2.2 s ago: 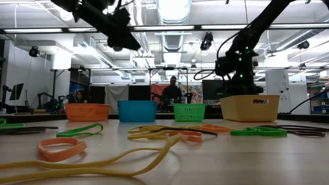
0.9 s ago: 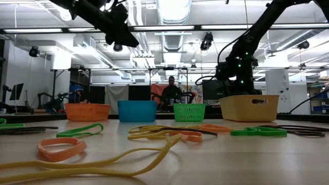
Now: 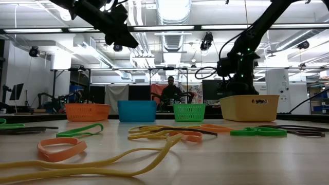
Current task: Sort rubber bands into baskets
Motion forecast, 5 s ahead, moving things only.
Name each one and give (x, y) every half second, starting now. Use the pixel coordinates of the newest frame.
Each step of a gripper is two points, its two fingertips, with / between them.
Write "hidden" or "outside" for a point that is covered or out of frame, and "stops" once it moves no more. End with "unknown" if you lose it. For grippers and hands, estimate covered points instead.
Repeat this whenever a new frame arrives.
robot's left gripper: (135, 47)/(137, 45) (135, 47)/(137, 45) (135, 47)/(137, 45) (135, 47)/(137, 45) (135, 47)/(137, 45) (135, 47)/(137, 45) (135, 47)/(137, 45) (137, 44)/(138, 43) (139, 41)/(141, 39) (140, 41)/(141, 39) (143, 36)/(144, 33)
robot's right gripper: (243, 114)/(245, 114) (243, 118)/(245, 118) (240, 106)/(240, 106) (244, 112)/(245, 111) (246, 115)/(245, 114) (247, 119)/(247, 119) (246, 109)/(246, 109) (217, 84)/(217, 84) (187, 82)/(188, 82) (191, 79)/(193, 81) (237, 75)/(238, 79)

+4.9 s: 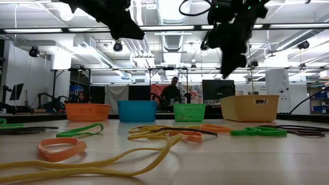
dark brown rubber band: (300, 128) (300, 128) (300, 128) (300, 128) (277, 109) (249, 84) (217, 77) hidden hidden hidden hidden
robot's left gripper: (142, 38)/(143, 35) (141, 32)/(141, 29) (135, 34)/(135, 32) (135, 35)/(135, 33) (134, 35)/(135, 34) (132, 42)/(132, 43) (128, 54)/(129, 56) (128, 55)/(129, 56) (127, 56)/(128, 57) (124, 67)/(125, 67) (119, 75)/(118, 72)
robot's right gripper: (223, 74)/(224, 77) (292, 92)/(290, 94) (293, 115)/(291, 116) (299, 128)/(295, 129) (301, 138)/(301, 138) (232, 77)/(232, 77) (209, 69)/(209, 69) (230, 83)/(230, 83) (236, 90)/(238, 90) (208, 77)/(211, 79) (194, 61)/(195, 63)

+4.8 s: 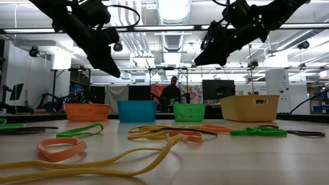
dark brown rubber band: (183, 131) (183, 131) (183, 131) (183, 131) (181, 131) (176, 129) (159, 126) (133, 123) (111, 125) (109, 127) (108, 127)
yellow rubber band: (151, 129) (151, 129) (151, 129) (151, 129) (149, 128) (146, 122) (136, 105) (120, 100) (107, 119) (107, 128) (106, 128)
robot's left gripper: (118, 77)/(118, 74) (134, 72)/(132, 69) (146, 101)/(143, 99) (143, 117)/(139, 115) (141, 132)/(139, 132) (132, 118)/(132, 118) (132, 81)/(132, 81) (124, 74)/(124, 74) (114, 99)/(113, 99) (95, 107)/(94, 106) (74, 122)/(71, 122)
robot's right gripper: (195, 62)/(196, 64) (194, 61)/(195, 63) (195, 64)/(196, 65) (198, 69)/(198, 70) (198, 69)/(198, 70) (198, 69)/(199, 71) (200, 72)/(201, 74) (200, 72)/(201, 74) (202, 75)/(202, 76) stops

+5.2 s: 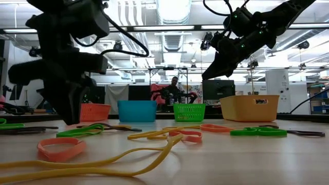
dark brown rubber band: (108, 127) (108, 127) (106, 122) (104, 116) (108, 65) (126, 33) (143, 43) (152, 47) (166, 47) (178, 48) (181, 60)
yellow rubber band: (106, 128) (106, 128) (104, 125) (102, 121) (104, 130) stops
robot's left gripper: (75, 123)/(71, 124) (82, 129)/(76, 132) (77, 129)/(76, 130) (80, 109)/(80, 109) (116, 24)/(116, 24) (125, 2)/(125, 2) (133, 28)/(133, 28) (153, 28)/(153, 28) (172, 27)/(172, 27) (177, 22)/(177, 22) (172, 30)/(172, 28)
robot's right gripper: (203, 77)/(203, 78) (203, 77)/(203, 78) (203, 77)/(204, 78) (203, 77)/(204, 78) (202, 75)/(202, 76) (198, 70)/(199, 71) (200, 70)/(201, 70) (191, 42)/(192, 45) (181, 38)/(182, 45) (169, 47)/(170, 51) (172, 48)/(172, 48)

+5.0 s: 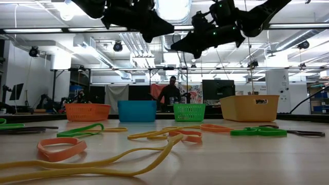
dark brown rubber band: (181, 60) (212, 79) (237, 97) hidden hidden hidden hidden hidden hidden hidden hidden
yellow rubber band: (185, 128) (185, 128) (185, 128) (185, 128) (185, 128) (185, 128) (185, 128) (185, 128) (179, 117) (169, 99) (151, 90)
robot's left gripper: (172, 30)/(172, 28) (162, 36)/(163, 29) (160, 38)/(160, 31) (154, 47)/(154, 40) (156, 61)/(156, 56) (164, 61)/(166, 56) (176, 102)/(180, 102) (180, 125)/(185, 126) (184, 130)/(184, 131) (169, 83)/(169, 83) (148, 54)/(148, 54)
robot's right gripper: (172, 48)/(172, 48) (219, 69)/(219, 69) (233, 87)/(233, 87) (234, 88)/(239, 86) (225, 85)/(232, 84) (216, 70)/(222, 71) (215, 68)/(220, 68) (218, 71)/(222, 72) (218, 73)/(223, 73) (216, 73)/(221, 73) (215, 75)/(220, 75)

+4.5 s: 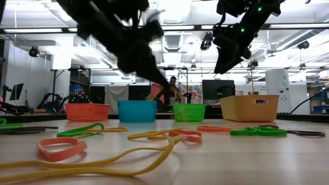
yellow rubber band: (169, 99) (151, 90) (137, 86) (140, 94) hidden hidden hidden hidden hidden hidden hidden
orange rubber band: (214, 129) (214, 129) (214, 129) (214, 129) (214, 129) (214, 129) (214, 129) (214, 129) (214, 129) (208, 119) (192, 83)
robot's left gripper: (169, 83)/(169, 83) (148, 54)/(148, 54) (137, 80)/(137, 80) (142, 88)/(143, 88) (140, 90)/(142, 90) (147, 73)/(148, 73) (140, 48)/(140, 47) (134, 43)/(133, 41) (137, 39)/(136, 36) (137, 38)/(136, 36) (142, 41)/(142, 39)
robot's right gripper: (216, 73)/(221, 73) (215, 75)/(220, 75) (213, 74)/(218, 75) (213, 74)/(218, 75) (214, 77)/(219, 77) (215, 76)/(217, 78) (220, 89)/(216, 90) (211, 120)/(206, 118) (204, 139)/(202, 136) (198, 127)/(198, 127) (185, 66)/(185, 66)

